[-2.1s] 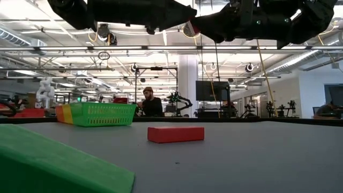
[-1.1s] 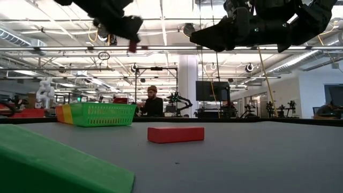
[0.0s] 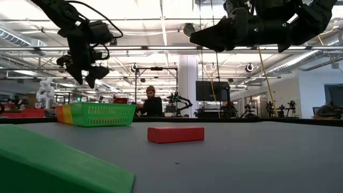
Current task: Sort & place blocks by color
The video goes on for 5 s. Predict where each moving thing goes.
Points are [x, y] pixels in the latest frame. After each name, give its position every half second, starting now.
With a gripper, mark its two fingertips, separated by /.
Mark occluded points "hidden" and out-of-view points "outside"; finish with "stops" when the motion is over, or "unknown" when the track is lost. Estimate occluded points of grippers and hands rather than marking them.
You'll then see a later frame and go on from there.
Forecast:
red rectangular block: [176, 135] [176, 135] [176, 135] [176, 135] [176, 135] [176, 135] [174, 124] [169, 98] [163, 73] [129, 81] [104, 87]
robot's left gripper: [82, 84]/[93, 88] [90, 83]/[104, 87] [132, 69]/[136, 60] [150, 11]/outside [193, 60]/[203, 38] [173, 116]/[188, 114] [171, 135]/[186, 135] [174, 137]/[183, 138] [170, 77]/[176, 74] [123, 87]/[127, 89] [102, 87]/[106, 90]
robot's right gripper: [190, 36]/[189, 40] [190, 37]/[189, 40] [190, 50]/[192, 55] [196, 58]/[196, 64] [211, 41]/[206, 53] [213, 41]/[209, 53] [213, 43]/[209, 55] [215, 46]/[211, 58] [214, 45]/[210, 57] [216, 44]/[212, 57] [223, 41]/[217, 55]

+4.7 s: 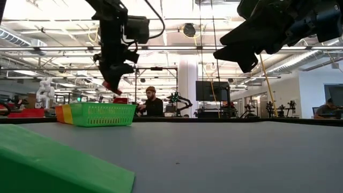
red rectangular block: [112, 88] [98, 86] [89, 87] hidden hidden hidden hidden hidden hidden hidden hidden
green triangular block: [51, 164] [51, 164] [51, 164] [51, 164] [51, 164] [51, 164] [51, 164] [51, 164] [58, 161] [71, 158] [84, 145]
robot's left gripper: [111, 88]/[115, 91] [96, 86]/[100, 88] [83, 87]/[88, 90] [86, 86]/[96, 91] [123, 83]/[128, 82] [119, 41]/[114, 25] [93, 46]/[69, 11] [64, 91]/outside [56, 163]/outside [83, 149]/[49, 163] [82, 145]/[64, 150]
robot's right gripper: [219, 44]/[214, 57] [223, 41]/[218, 54] [228, 37]/[222, 52] [228, 38]/[222, 52] [228, 39]/[222, 53] stops

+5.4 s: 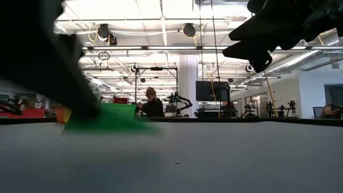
green triangular block: [106, 121] [109, 66] [99, 58] [92, 79] [87, 98] hidden hidden hidden hidden hidden hidden
robot's left gripper: [102, 116]/[96, 116] [119, 36]/[123, 34] [95, 56]/[99, 58] [93, 77]/[97, 78] [84, 97]/[88, 100] [86, 96]/[94, 100] [121, 78]/[130, 76] [166, 30]/[170, 12] [158, 21]/outside stops
robot's right gripper: [228, 40]/[223, 54] [227, 40]/[223, 54] [226, 39]/[222, 53] [227, 40]/[223, 54] [227, 40]/[223, 54] [227, 40]/[223, 54] [225, 46]/[222, 59] [222, 35]/[215, 52] outside/[225, 23] [335, 23]/[294, 58] outside

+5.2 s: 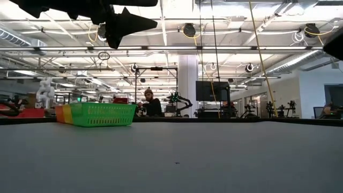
orange rectangular block: hidden hidden [329, 139] [280, 107] [191, 36] [165, 16] [162, 13] [163, 14] [163, 15] [161, 13] [143, 30]
robot's left gripper: [157, 24]/[157, 4] [157, 26]/[156, 6] [156, 27]/[156, 7] [156, 27]/[156, 7] [154, 23]/[150, 10] [148, 29]/[141, 20] [153, 19]/[147, 10] [163, 18]/[161, 8] [162, 18]/[161, 11] [162, 15]/[161, 9] [144, 22]/[146, 17]
robot's right gripper: outside outside outside [305, 123]/[282, 119] [187, 31]/[188, 33] [172, 28]/[175, 30] [164, 22]/[167, 26] [165, 26]/[168, 29] [164, 22]/[168, 27] [166, 29]/[170, 33] [168, 33]/[172, 37]

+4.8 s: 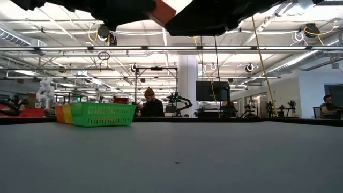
orange rectangular block: [159, 11] [118, 58] [112, 74] hidden hidden hidden hidden hidden hidden hidden hidden
robot's left gripper: [155, 12]/[155, 6] [117, 57]/[121, 56] [109, 73]/[114, 74] [104, 78]/[114, 80] [103, 80]/[117, 80] [144, 4]/outside [146, 16]/outside [148, 19]/outside stops
robot's right gripper: [167, 31]/[171, 35] [168, 33]/[172, 37] [167, 33]/[171, 38] [172, 31]/[175, 36] [203, 59]/[203, 63] outside outside outside outside outside outside

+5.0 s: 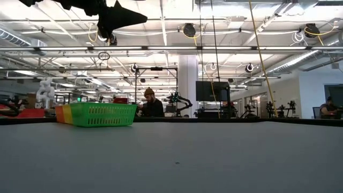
orange rectangular block: hidden hidden hidden [180, 18] [175, 15] [172, 15] [171, 14] [170, 9] [170, 5] [169, 6] [169, 8]
robot's left gripper: [148, 19]/outside [148, 18]/outside [148, 8]/outside outside [158, 7]/[152, 14] [159, 2]/[157, 8] [167, 10]/outside [173, 21]/outside [174, 27]/outside [176, 26]/outside [178, 15]/outside
robot's right gripper: outside outside [300, 27]/[275, 39] [181, 9]/[179, 16] [165, 18]/[166, 25] [165, 16]/[166, 24] [163, 6]/[162, 14] [163, 6]/[163, 13] outside/[163, 5] [162, 1]/[162, 8] [161, 3]/[162, 11]

